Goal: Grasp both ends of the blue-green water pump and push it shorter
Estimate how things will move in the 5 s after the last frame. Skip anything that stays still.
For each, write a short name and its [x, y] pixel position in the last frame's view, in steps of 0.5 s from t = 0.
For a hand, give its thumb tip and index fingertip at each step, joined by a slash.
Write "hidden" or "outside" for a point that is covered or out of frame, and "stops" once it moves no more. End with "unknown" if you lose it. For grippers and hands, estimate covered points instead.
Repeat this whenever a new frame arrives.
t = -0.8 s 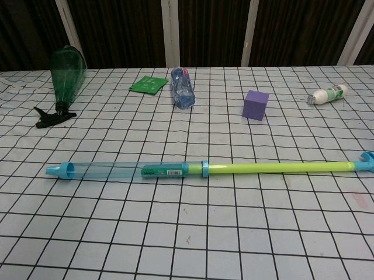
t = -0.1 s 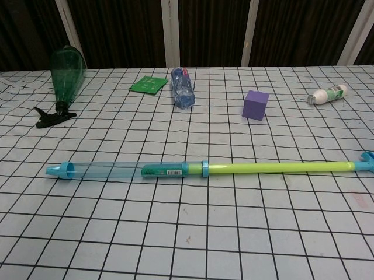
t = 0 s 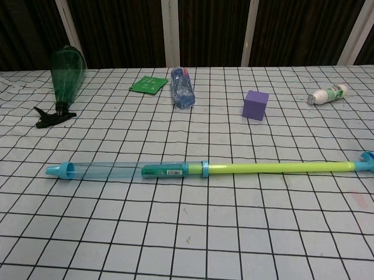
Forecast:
blue-green water pump: [213, 169] [213, 169] [213, 169] [213, 169] [213, 168] [212, 166] [211, 165] [212, 165] [211, 164] [212, 158] [214, 148]
left robot hand: outside outside outside outside outside outside [12, 142]/[16, 111] [62, 165]/[68, 143] [74, 168]/[74, 155] [77, 163]/[76, 150] [81, 153]/[80, 140]
right robot hand: outside [365, 166]/[349, 138] [354, 173]/[343, 152] [348, 175]/[343, 161] [345, 175]/[345, 163] [344, 174]/[344, 163] [343, 173]/[344, 162] [344, 172]/[344, 161] [345, 171]/[345, 159] [344, 165]/[344, 153] [341, 156]/[342, 144]

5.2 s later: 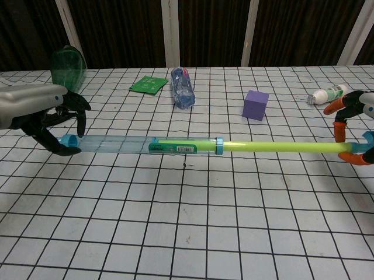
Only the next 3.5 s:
blue-green water pump: [214, 146] [212, 142] [209, 145] [204, 146] [203, 149] [203, 149] [202, 176] [201, 176]
left robot hand: [81, 150]/[81, 137] [82, 145]/[81, 131] [85, 150]/[85, 136] [96, 150]/[96, 137] [99, 151]/[99, 138] [102, 150]/[102, 137] [92, 158]/[108, 110] [75, 152]/[90, 103]
right robot hand: [339, 155]/[340, 142] [328, 152]/[330, 139] [309, 153]/[311, 140] [286, 155]/[288, 141] [276, 157]/[278, 145] [273, 159]/[275, 146] [292, 156]/[272, 103] [320, 156]/[299, 103]

